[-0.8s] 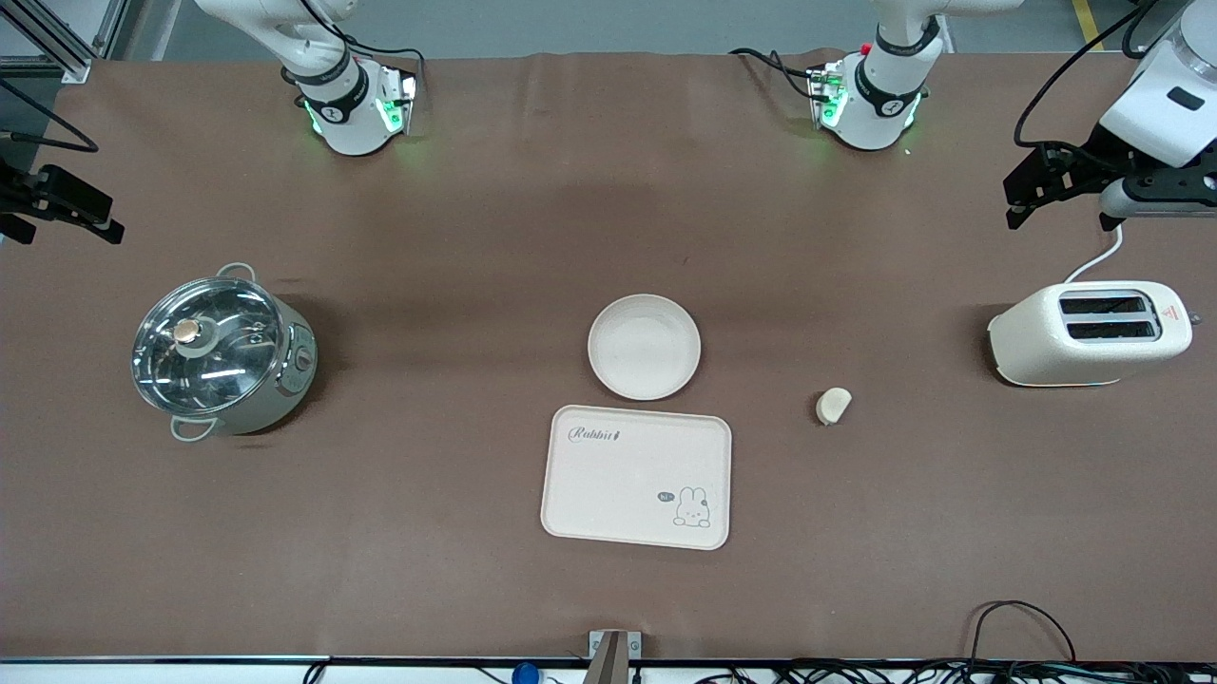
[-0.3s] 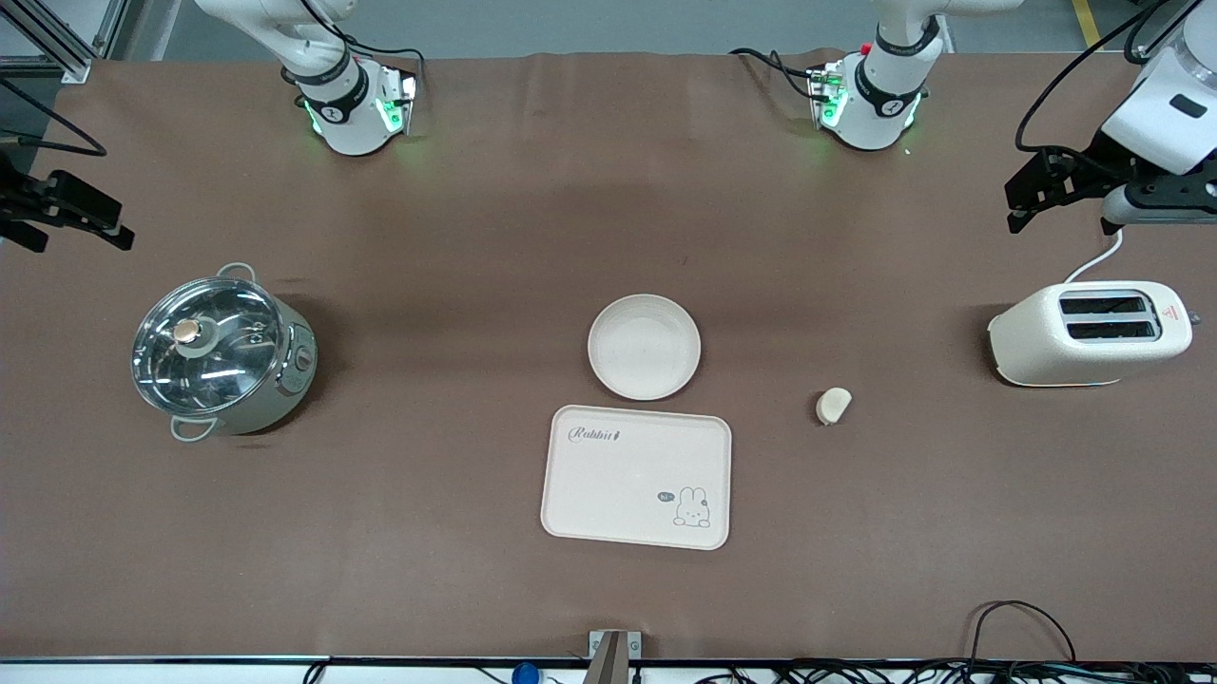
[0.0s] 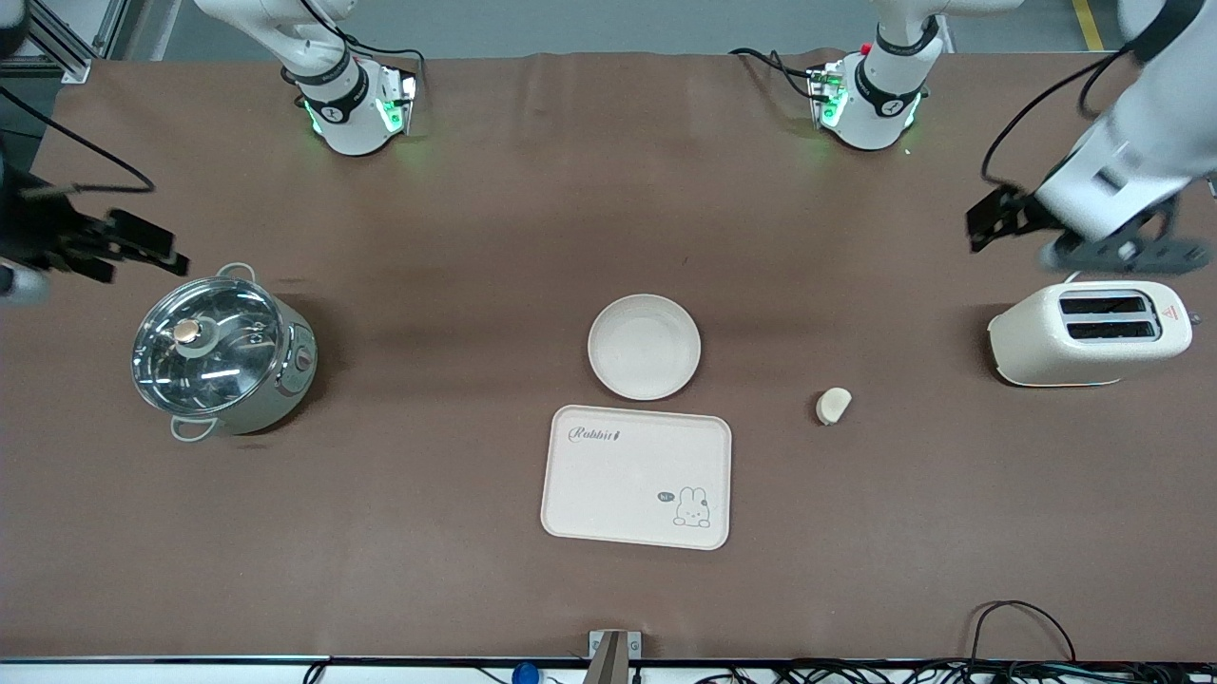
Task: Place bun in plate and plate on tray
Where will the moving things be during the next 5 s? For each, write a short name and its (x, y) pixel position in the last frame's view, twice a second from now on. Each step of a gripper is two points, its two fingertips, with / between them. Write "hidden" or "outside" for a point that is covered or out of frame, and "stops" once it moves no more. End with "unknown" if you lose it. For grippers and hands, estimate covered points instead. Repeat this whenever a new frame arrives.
small cream bun: (833, 405) hidden hidden hidden hidden hidden hidden hidden hidden hidden (663, 444)
round cream plate: (645, 346) (645, 346) (645, 346) (645, 346) (645, 346) (645, 347) (644, 350) (643, 356) (644, 368) (643, 394) (639, 450)
robot's left gripper: (974, 248)/(1052, 252) (831, 370)/(887, 384) (808, 392)/(856, 412) (816, 392)/(854, 408) (819, 401)/(827, 404) (744, 380)/(748, 381) (661, 354)/(666, 354) (642, 364)/(680, 358) (635, 363)/(684, 355) (692, 375)/(747, 373) (887, 367)/(957, 369)
robot's right gripper: (120, 277)/(188, 270) (362, 340)/(421, 340) (480, 342)/(532, 346) (538, 346)/(585, 346) (562, 344)/(603, 344) (586, 349)/(596, 349) (594, 349)/(596, 349) (589, 358)/(591, 358) (590, 365)/(593, 365) (592, 385)/(595, 385) (580, 450)/(582, 450)

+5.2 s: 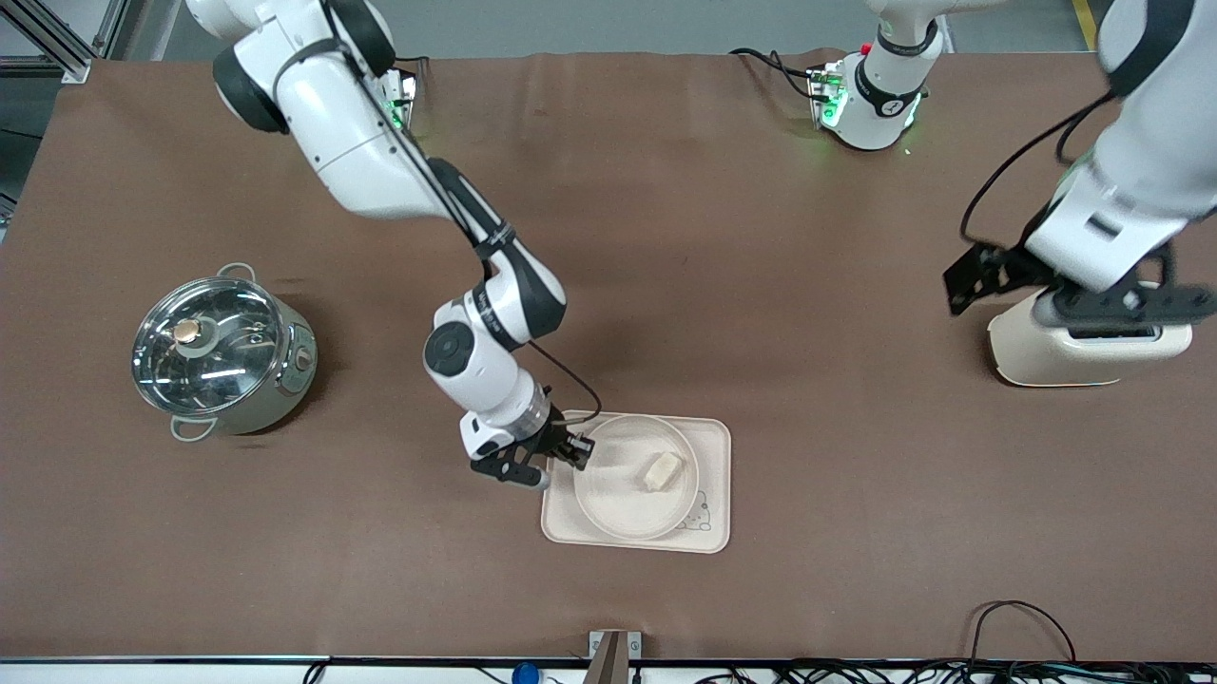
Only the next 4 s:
robot's left gripper: (956, 307)/(1037, 306) (984, 254)/(1070, 254) (985, 241)/(1070, 241) (1004, 243)/(1089, 242) stops
robot's right gripper: (580, 467)/(582, 468) (572, 474)/(574, 474) (580, 466)/(582, 466) (572, 472)/(574, 473) (551, 479)/(581, 482) (448, 458)/(498, 466) (198, 380)/(264, 381) (39, 313)/(113, 309) (28, 280)/(104, 275)

